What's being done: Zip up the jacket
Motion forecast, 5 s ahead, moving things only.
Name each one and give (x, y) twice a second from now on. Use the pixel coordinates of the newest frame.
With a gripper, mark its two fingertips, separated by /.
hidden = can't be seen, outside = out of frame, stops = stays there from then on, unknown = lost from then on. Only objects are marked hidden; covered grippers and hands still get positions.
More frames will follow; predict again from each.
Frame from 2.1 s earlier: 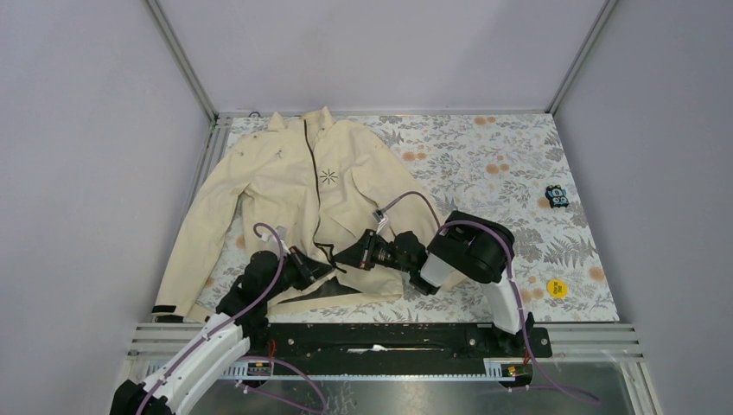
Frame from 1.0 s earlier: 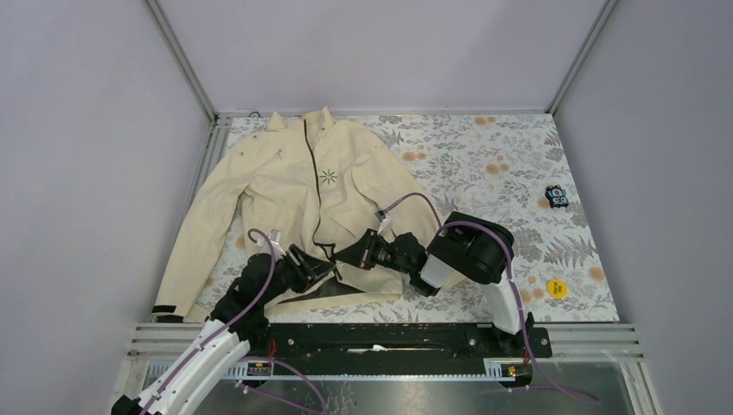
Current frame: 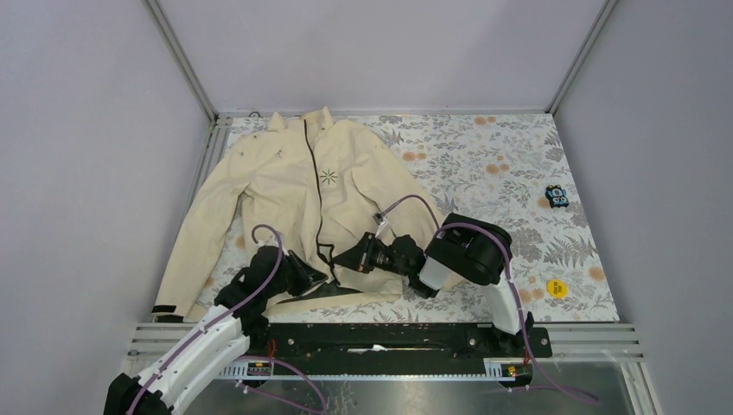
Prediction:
robot's left gripper: (325, 277)/(325, 277) (322, 284)/(322, 284) stops
robot's right gripper: (333, 259)/(333, 259) (340, 264)/(348, 262) (349, 288)/(355, 255) (341, 301)/(337, 292) (342, 302)/(333, 293) (337, 295)/(328, 286) (332, 296)/(327, 290) (326, 296)/(320, 292) (322, 293)/(322, 293) (323, 285)/(322, 284) (315, 262)/(315, 261)

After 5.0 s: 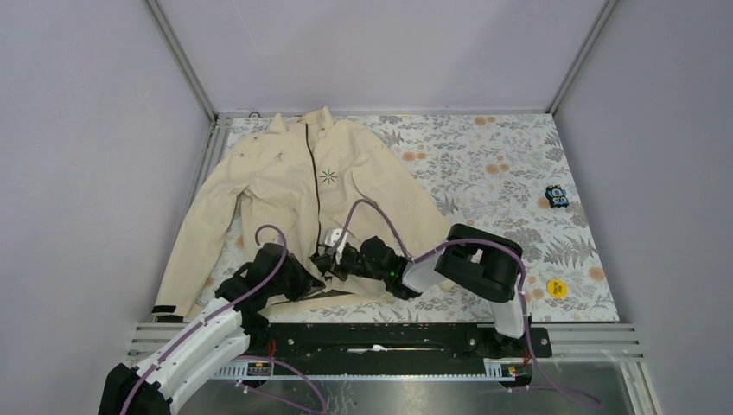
robot's left gripper: (323, 286)/(323, 286) (312, 293)/(328, 276) (304, 275)/(320, 266) (315, 282)/(332, 280) (324, 274)/(334, 273) (322, 273)/(329, 273) (325, 278)/(326, 278) (322, 285)/(323, 285) (313, 283)/(346, 278) (317, 251)/(342, 238) (321, 265)/(343, 246)
robot's right gripper: (315, 260)/(315, 260) (323, 256)/(323, 256) (322, 256)/(323, 255) (322, 255)/(322, 255) (321, 254)/(322, 254) (321, 254)/(321, 253) (313, 256)/(313, 256) (318, 234)/(318, 234) (315, 223)/(315, 223) (316, 232)/(316, 232) (315, 232)/(315, 232)

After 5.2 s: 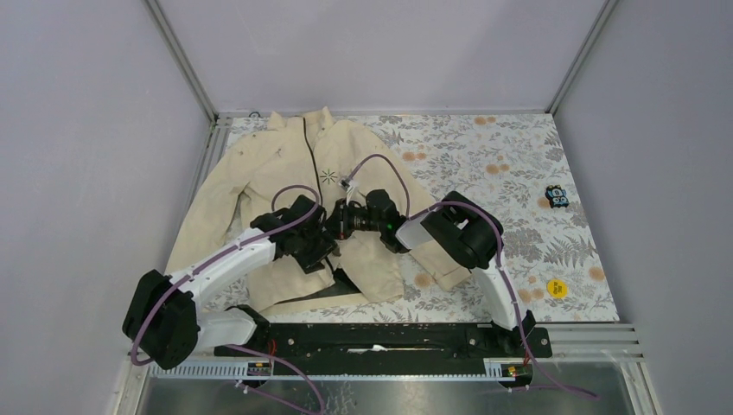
robot's left gripper: (324, 265)/(337, 254) (316, 272)/(317, 271) (308, 270)/(308, 270) (298, 269)/(299, 269) (298, 280)/(299, 280) (308, 281)/(341, 275) (286, 174)/(317, 160) (298, 161)/(317, 152) (299, 171)/(299, 170) (298, 185)/(299, 185) (289, 193)/(311, 181)
robot's right gripper: (314, 233)/(314, 233) (311, 232)/(311, 232) (305, 213)/(305, 213) (290, 139)/(290, 139) (306, 115)/(306, 115) (315, 96)/(315, 96) (316, 117)/(316, 117) (310, 111)/(310, 111) (303, 111)/(303, 111) (315, 102)/(315, 102) (331, 89)/(350, 83)

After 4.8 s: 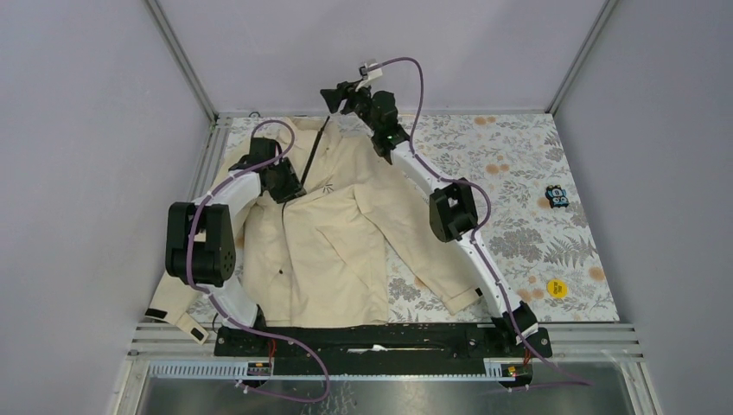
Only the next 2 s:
robot's left gripper: (295, 196)/(304, 191) (280, 183)/(306, 169) (279, 170)/(309, 162) (263, 145)/(297, 145) (200, 133)/(237, 139)
robot's right gripper: (320, 92)/(336, 86) (347, 90)/(375, 83) (433, 145)/(468, 138) (541, 152)/(580, 137) (535, 157)/(577, 153)

